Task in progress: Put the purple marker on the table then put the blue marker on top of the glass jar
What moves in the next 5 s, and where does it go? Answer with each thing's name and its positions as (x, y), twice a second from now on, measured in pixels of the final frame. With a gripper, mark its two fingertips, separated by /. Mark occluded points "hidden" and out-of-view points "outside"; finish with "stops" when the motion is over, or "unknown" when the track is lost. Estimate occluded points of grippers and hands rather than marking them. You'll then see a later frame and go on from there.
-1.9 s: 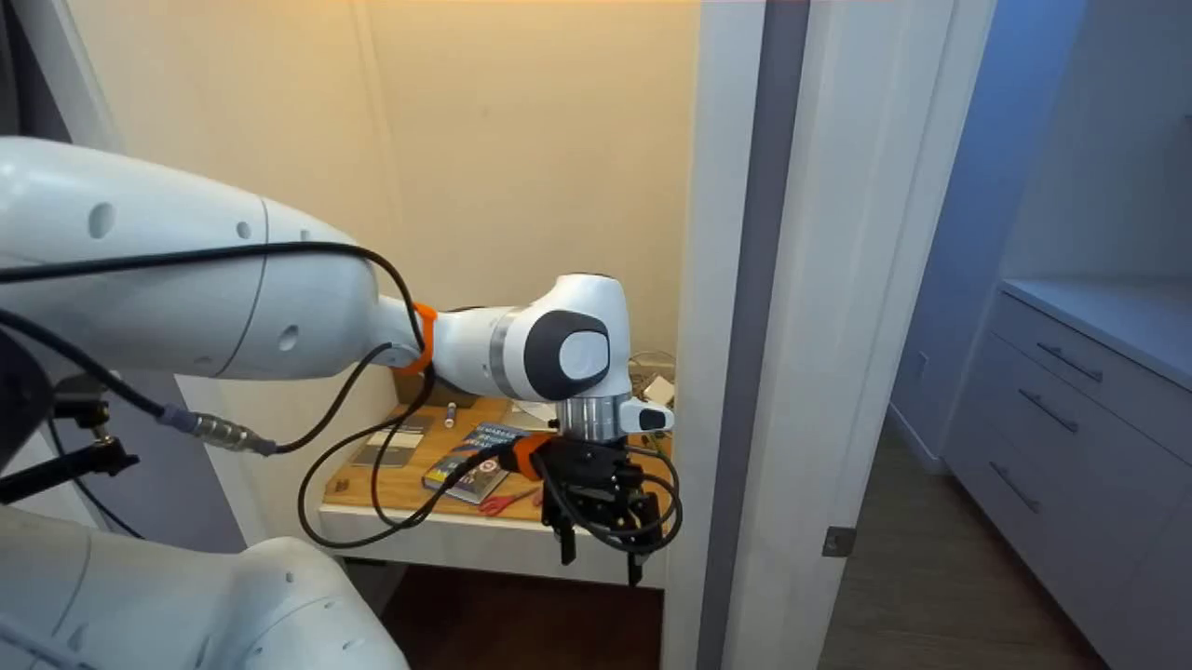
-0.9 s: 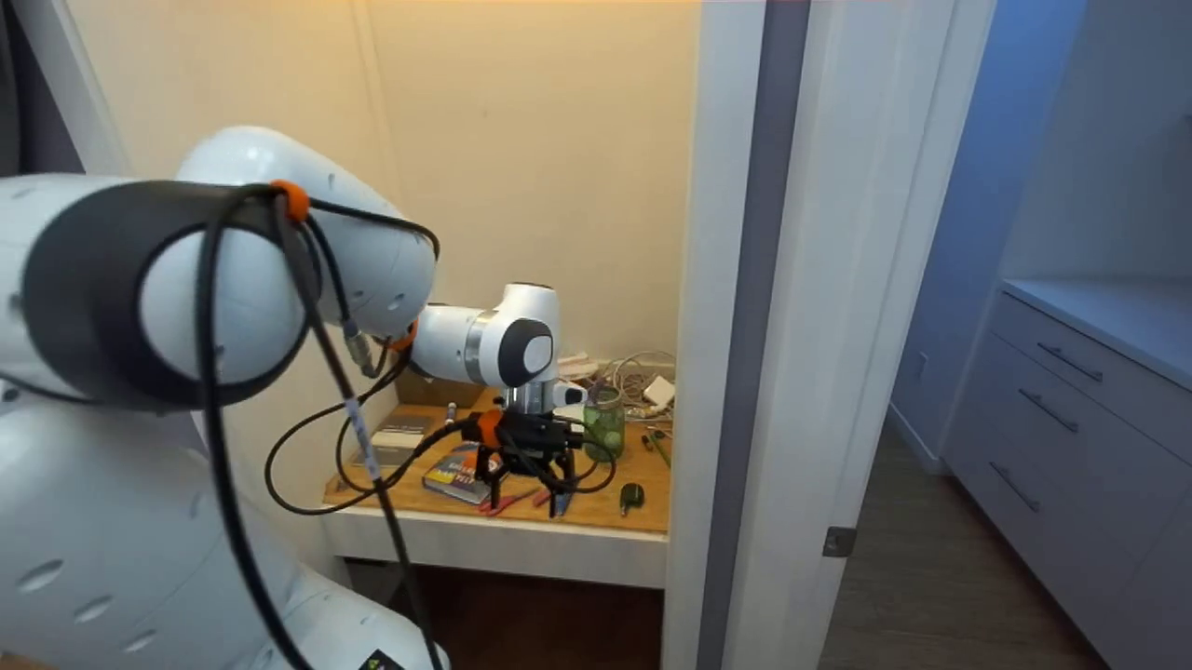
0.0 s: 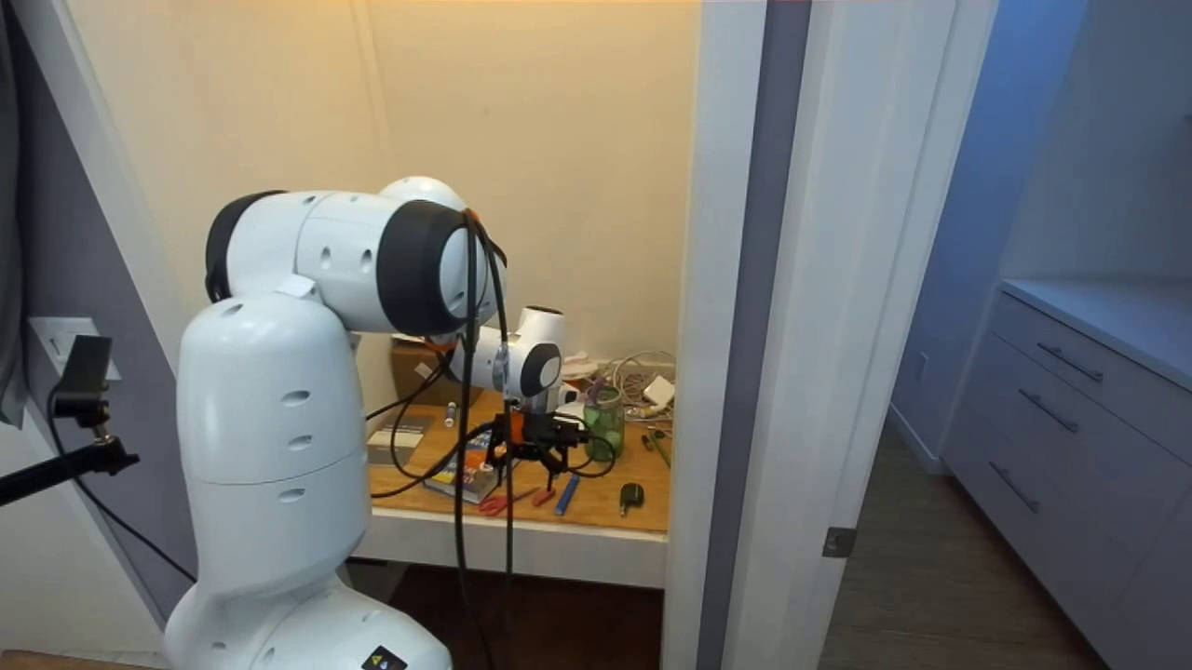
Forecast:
gripper: (549, 489)/(504, 485) (555, 478)/(512, 474) (590, 419)/(550, 417) (602, 389)/(564, 388) (613, 388)/(577, 386) (608, 388)/(591, 387) (603, 388)/(596, 387) (585, 382)/(578, 381) (541, 411)/(534, 409) (538, 442)/(531, 441) (537, 457)/(531, 455)

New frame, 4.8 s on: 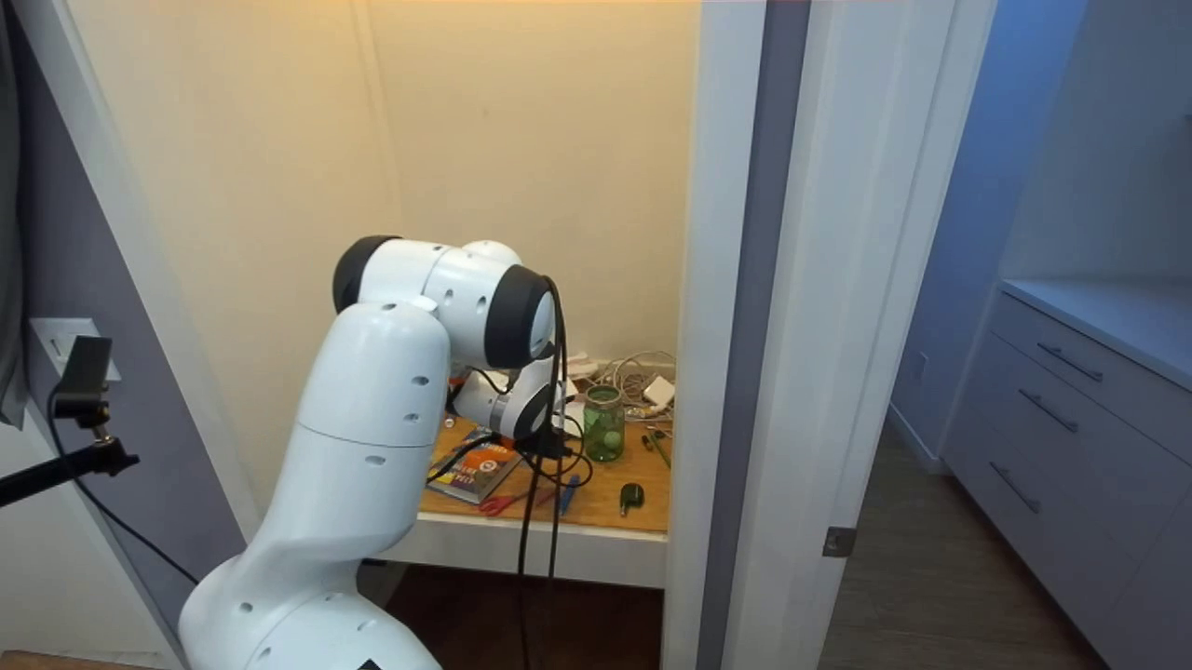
gripper: (537, 451)/(530, 449) (539, 463)/(532, 461) (551, 457)/(530, 450) (583, 457)/(547, 450) (583, 473)/(546, 468) (588, 483)/(551, 478) (585, 490)/(558, 486) (577, 489)/(570, 488) (584, 460)/(577, 459) (595, 435)/(588, 434) (587, 412)/(580, 412)

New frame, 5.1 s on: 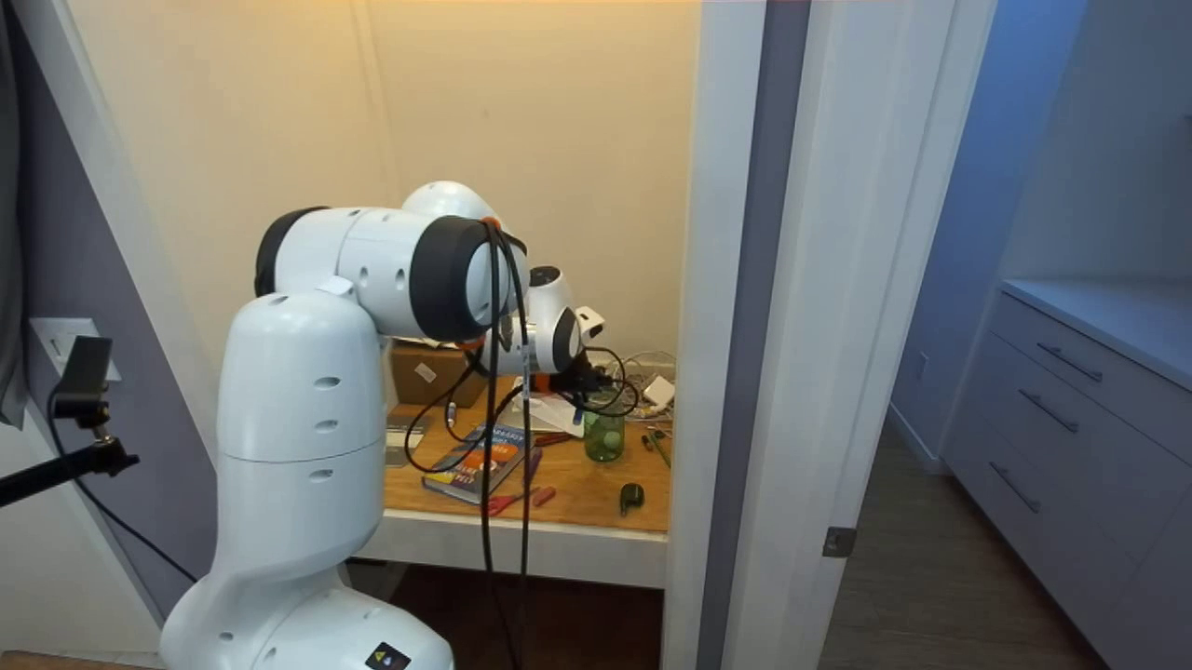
gripper: (586, 399)/(579, 399) (586, 381)/(579, 381) (595, 383)/(588, 384) (599, 383)/(593, 384) (601, 382)/(594, 384) (601, 386)/(594, 387) (610, 387)/(586, 392) (616, 384)/(581, 391) (616, 382)/(581, 388) stops

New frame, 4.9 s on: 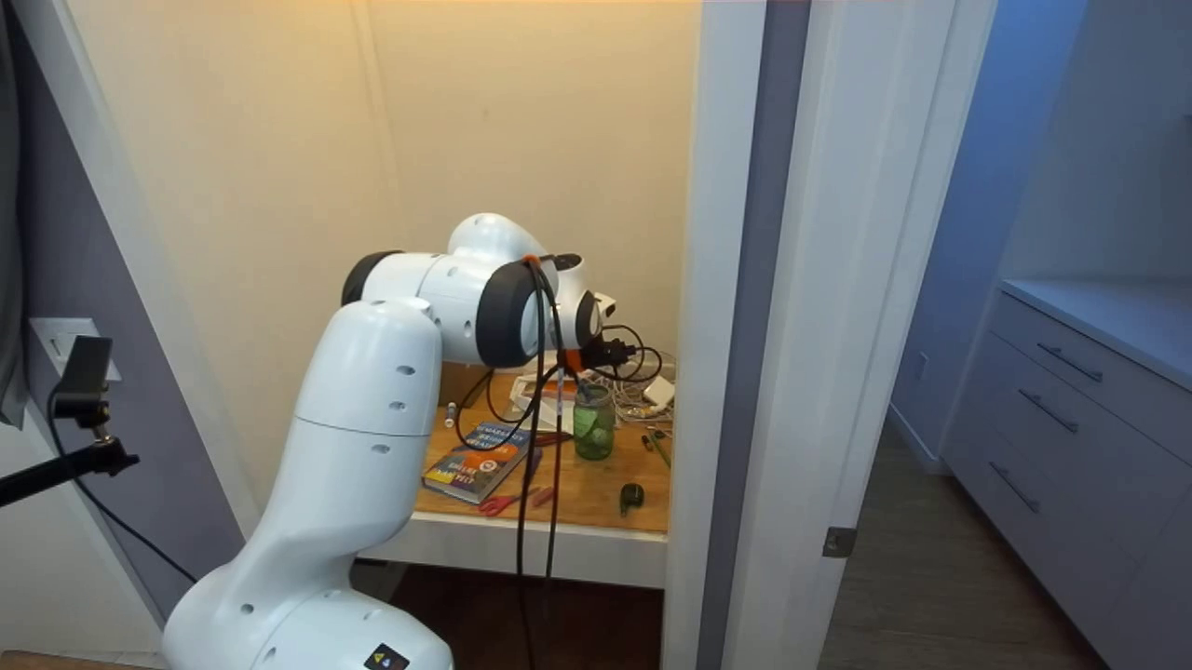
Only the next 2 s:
gripper: (615, 374)/(579, 381) (611, 361)/(575, 369) (596, 356)/(557, 361) (575, 356)/(534, 359) (567, 361)/(525, 363)

